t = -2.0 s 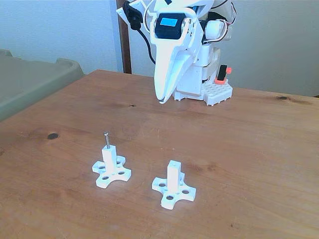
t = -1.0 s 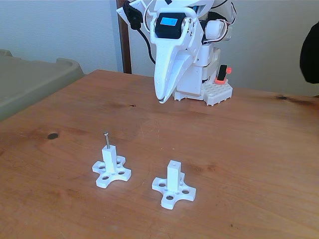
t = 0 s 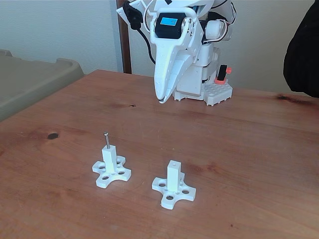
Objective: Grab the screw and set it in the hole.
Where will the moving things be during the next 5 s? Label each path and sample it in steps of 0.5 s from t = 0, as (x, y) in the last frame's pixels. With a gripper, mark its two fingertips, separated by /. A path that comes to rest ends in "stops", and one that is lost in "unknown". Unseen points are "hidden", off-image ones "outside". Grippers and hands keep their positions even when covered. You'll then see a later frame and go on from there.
gripper: (163, 102)/(163, 102) (162, 107)/(162, 107) (157, 97)/(157, 97) (146, 89)/(146, 89) (131, 95)/(131, 95) (113, 102)/(111, 103) (109, 108)/(101, 110) (110, 115)/(97, 118) (108, 125)/(94, 129) (108, 127)/(94, 132) (111, 131)/(97, 136)

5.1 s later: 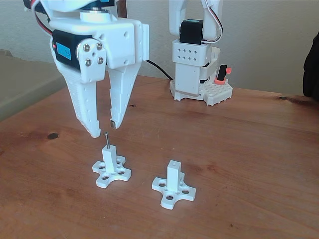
gripper: (111, 132)/(98, 137) (112, 133)/(99, 139) (111, 138)/(98, 144) (112, 140)/(102, 144) (111, 144)/(101, 149) (105, 143)/(94, 147) (105, 142)/(98, 146) (106, 143)/(99, 146) (106, 142)/(102, 144) (107, 143)/(104, 144) (107, 143)/(105, 144)

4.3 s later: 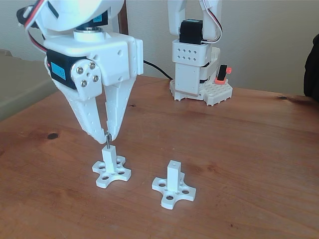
silver screw: (108, 140) (108, 140) (108, 140) (108, 140) (121, 142) (134, 144) (148, 145) (162, 144) (172, 147) (176, 150) (176, 151)
gripper: (107, 143)/(103, 145) (107, 143)/(105, 144) (104, 145)/(103, 145) (106, 142)/(104, 142) (105, 137)/(103, 138) (127, 142)/(126, 143) (147, 144)/(146, 145) (164, 143)/(163, 144) (173, 147)/(172, 148) (177, 149)/(176, 150) (178, 150)/(177, 151)

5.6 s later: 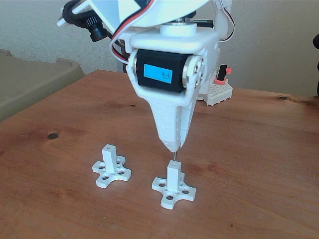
gripper: (178, 150)/(177, 151) (178, 151)/(177, 152) (178, 153)/(177, 154) (177, 155)/(176, 156) (177, 155)/(176, 156) (178, 155)/(177, 156) (178, 159)/(177, 160) stops

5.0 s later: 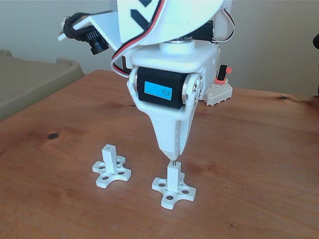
gripper: (178, 158)/(177, 159) (178, 157)/(176, 160) (178, 157)/(176, 160) (178, 161)/(175, 166) (179, 158)/(169, 173) (180, 149)/(166, 170) (172, 134)/(155, 152) (165, 114)/(165, 114) (172, 96)/(172, 96) (173, 107)/(173, 107) (171, 111)/(171, 111)

